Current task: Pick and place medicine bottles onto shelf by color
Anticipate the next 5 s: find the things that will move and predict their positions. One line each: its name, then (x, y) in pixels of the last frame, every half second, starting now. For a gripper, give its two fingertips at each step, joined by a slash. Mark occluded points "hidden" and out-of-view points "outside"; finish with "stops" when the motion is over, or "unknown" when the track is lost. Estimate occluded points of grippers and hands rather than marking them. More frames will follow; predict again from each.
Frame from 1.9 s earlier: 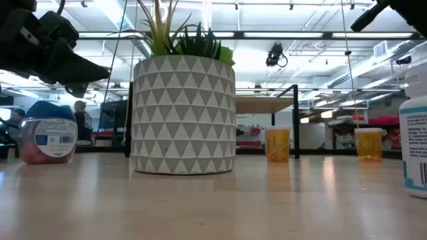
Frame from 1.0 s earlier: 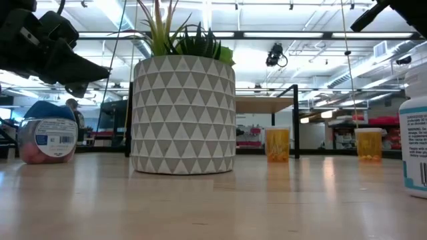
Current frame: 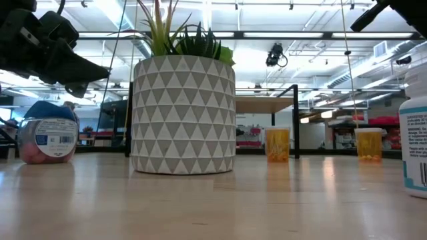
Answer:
robot's left gripper: (107, 78)/(106, 76) (107, 78)/(106, 76) (112, 56)/(111, 53) outside outside outside outside (76, 45)/(84, 32) (70, 63)/(81, 55) (65, 85)/(80, 83) (34, 103)/(49, 96)
robot's right gripper: outside outside outside outside outside outside outside (271, 20)/(272, 25) (317, 58)/(318, 67) (316, 62)/(318, 74) (313, 62)/(319, 74)

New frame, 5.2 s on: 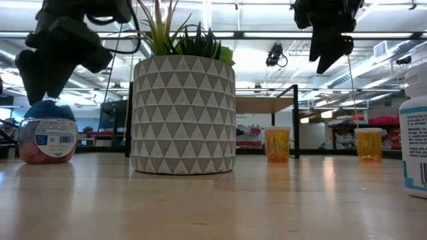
clear jar with blue lid: (48, 133) (48, 133) (48, 133) (53, 131) (58, 112) (127, 59) (152, 48) hidden hidden hidden hidden
robot's left gripper: (33, 106)/(50, 100) (41, 122)/(60, 119) (40, 135)/(57, 138) (57, 128)/(69, 127) (59, 108)/(68, 106) (137, 43)/(147, 34) (158, 53)/(166, 48) (165, 69)/(172, 68) (175, 47)/(182, 40) (186, 42)/(189, 36) (186, 49)/(192, 45)
robot's right gripper: (312, 62)/(319, 74) (312, 62)/(319, 74) (311, 63)/(318, 74) (311, 63)/(318, 74) (310, 64)/(317, 74) (309, 64)/(316, 74) (309, 64)/(317, 74) (309, 64)/(317, 74) (306, 65)/(314, 74) stops

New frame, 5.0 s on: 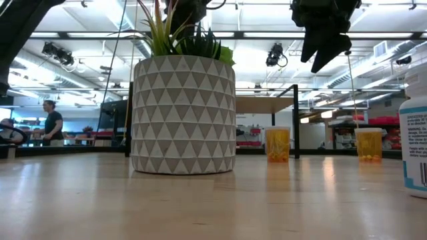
robot's left gripper: (186, 49)/(191, 45) (151, 58)/(157, 55) (167, 73)/(172, 71) (168, 83)/(173, 81) (173, 84)/(178, 83) (182, 77)/(187, 74) (201, 78)/(205, 77) (188, 88)/(193, 87) (172, 90)/(176, 90) (171, 87)/(175, 88) (194, 79)/(197, 80)
robot's right gripper: (303, 63)/(313, 73) (298, 62)/(308, 72) (295, 60)/(305, 70) stops

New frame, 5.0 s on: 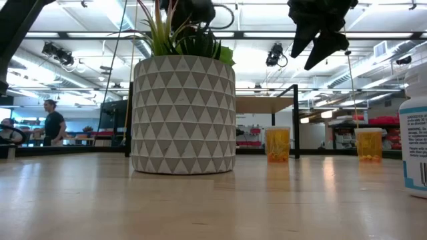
robot's left gripper: (194, 79)/(197, 80) (182, 83)/(184, 84) (175, 84)/(176, 85) (172, 80)/(174, 81) (151, 46)/(155, 35) (94, 29)/(95, 5) outside outside outside outside outside

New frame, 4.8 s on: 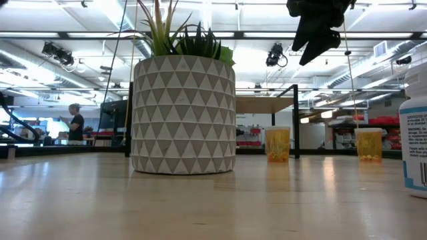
robot's left gripper: outside outside outside outside outside outside outside outside outside outside (96, 7)/outside
robot's right gripper: (295, 52)/(302, 65) (296, 52)/(303, 66) (297, 50)/(304, 66) (298, 50)/(305, 66) (296, 40)/(313, 59) (298, 33)/(317, 53) (298, 33)/(317, 54) (298, 33)/(317, 54) (298, 33)/(317, 54) (291, 25)/(309, 48) outside/(260, 5)

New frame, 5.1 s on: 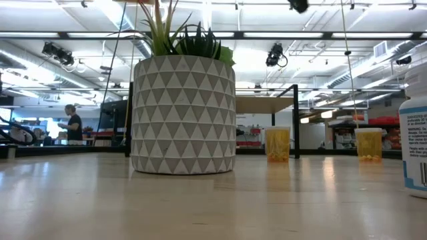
orange pill bottle: (137, 0) (171, 9) (178, 24) (180, 24) (182, 25) hidden hidden hidden hidden hidden hidden
robot's left gripper: (124, 1)/outside (161, 9)/outside (176, 31)/(176, 23) (180, 26)/(180, 17) (187, 19)/(188, 11) (174, 34)/(174, 29) (158, 59)/(156, 56) (156, 68)/(152, 66) (160, 56)/(160, 54) (149, 16)/(153, 13) (143, 4)/(146, 0)
robot's right gripper: outside outside/(223, 11) outside/(201, 25) (194, 19)/(206, 42) (195, 25)/(208, 48) (195, 25)/(208, 48) (194, 24)/(207, 47) (191, 17)/(203, 42) (198, 35)/(212, 58) (201, 57)/(217, 71) (174, 68)/(192, 80)

